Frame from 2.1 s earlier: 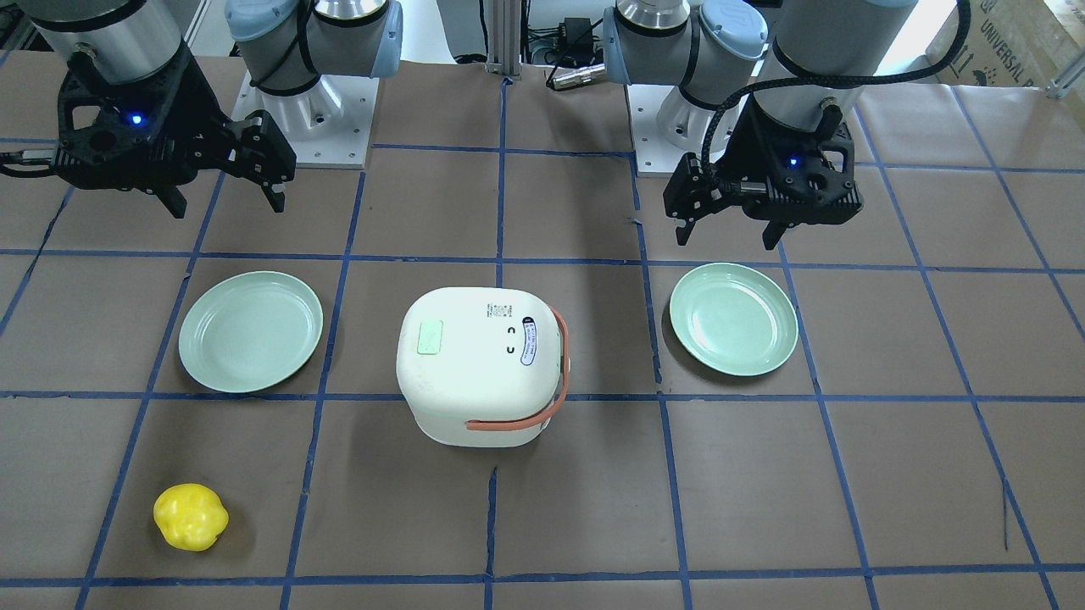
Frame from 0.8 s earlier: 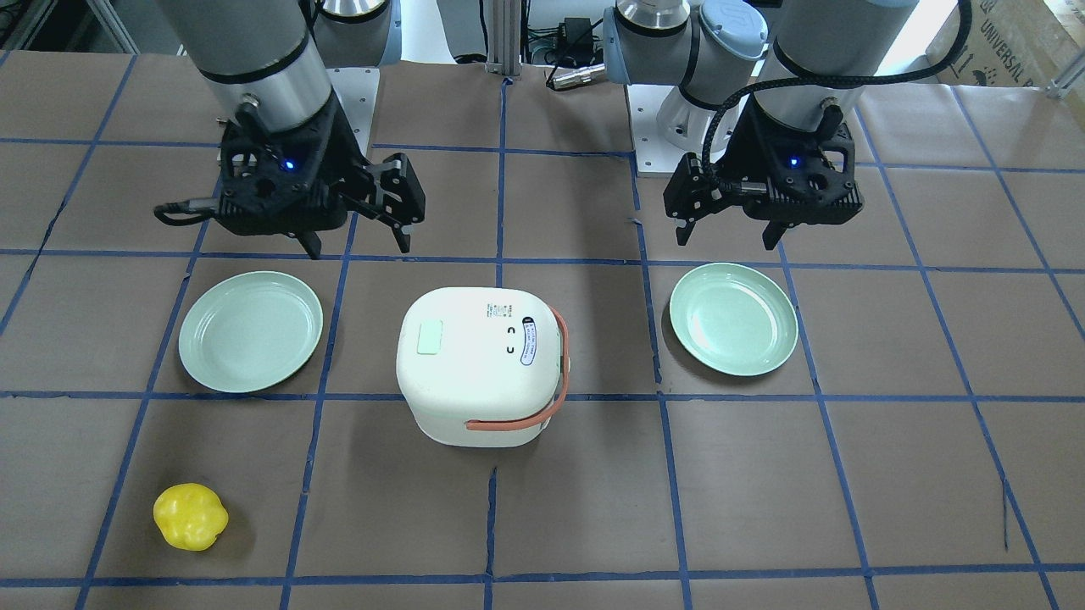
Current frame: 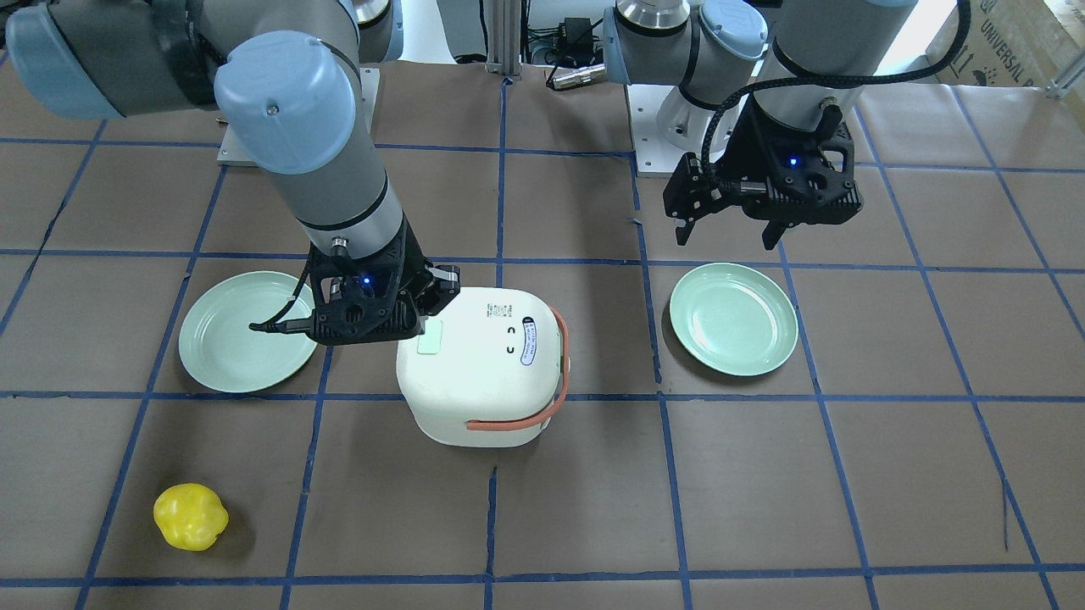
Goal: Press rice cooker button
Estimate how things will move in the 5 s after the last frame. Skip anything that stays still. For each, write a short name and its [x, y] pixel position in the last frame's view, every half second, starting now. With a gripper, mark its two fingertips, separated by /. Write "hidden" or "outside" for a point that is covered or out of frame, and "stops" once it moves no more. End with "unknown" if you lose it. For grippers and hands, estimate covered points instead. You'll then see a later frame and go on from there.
robot's right gripper: [418, 327]/[418, 327] [422, 341]/[421, 341] [424, 350]/[423, 350] stops

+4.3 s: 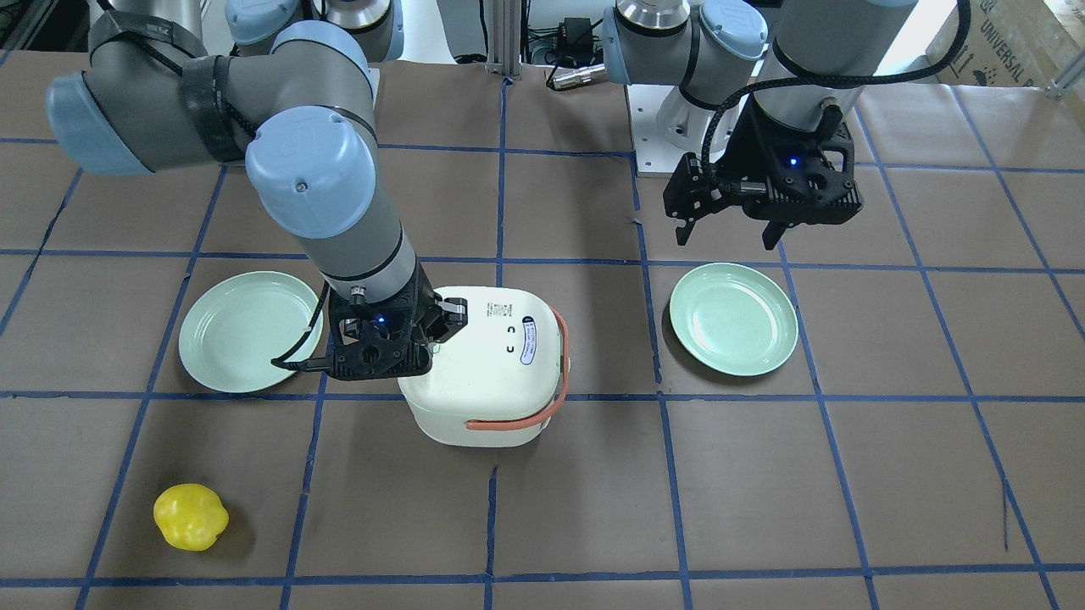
robot's right gripper: [427, 350]/[426, 350] [427, 351]/[426, 351] [427, 351]/[427, 351] [427, 351]/[427, 351] [427, 351]/[426, 351] [427, 350]/[427, 350] [427, 349]/[426, 349] [426, 349]/[425, 349] [431, 345]/[430, 345] [432, 347]/[431, 347] [425, 323]/[421, 323]

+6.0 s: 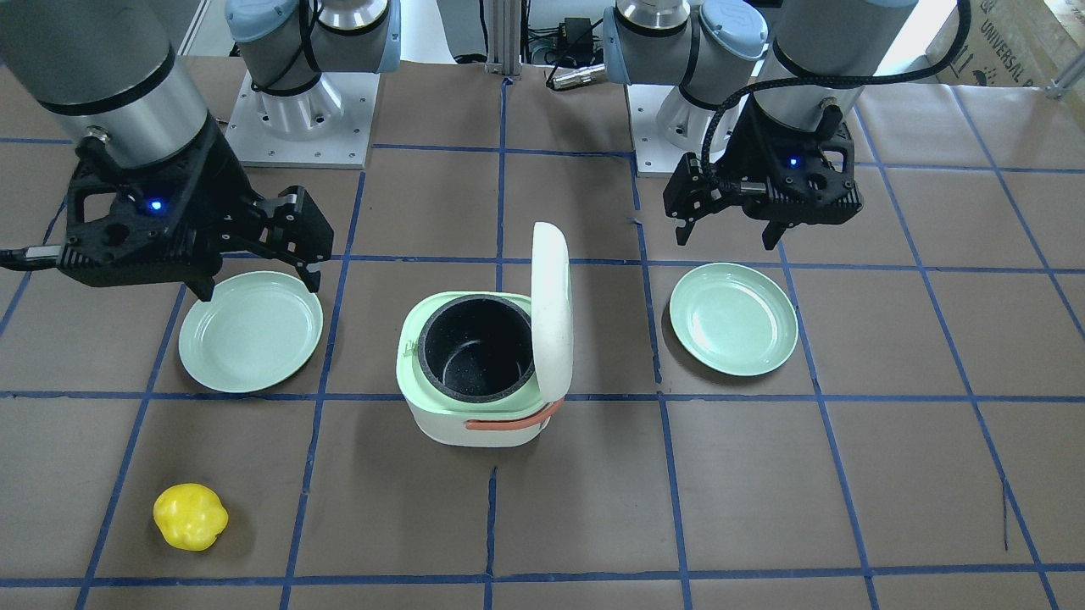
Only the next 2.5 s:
robot's right gripper: [316, 285]/[218, 292] [281, 262]/[188, 273] [279, 263]/[187, 274] [258, 257]/[161, 256] [272, 256]/[176, 255] [282, 257]/[191, 257]

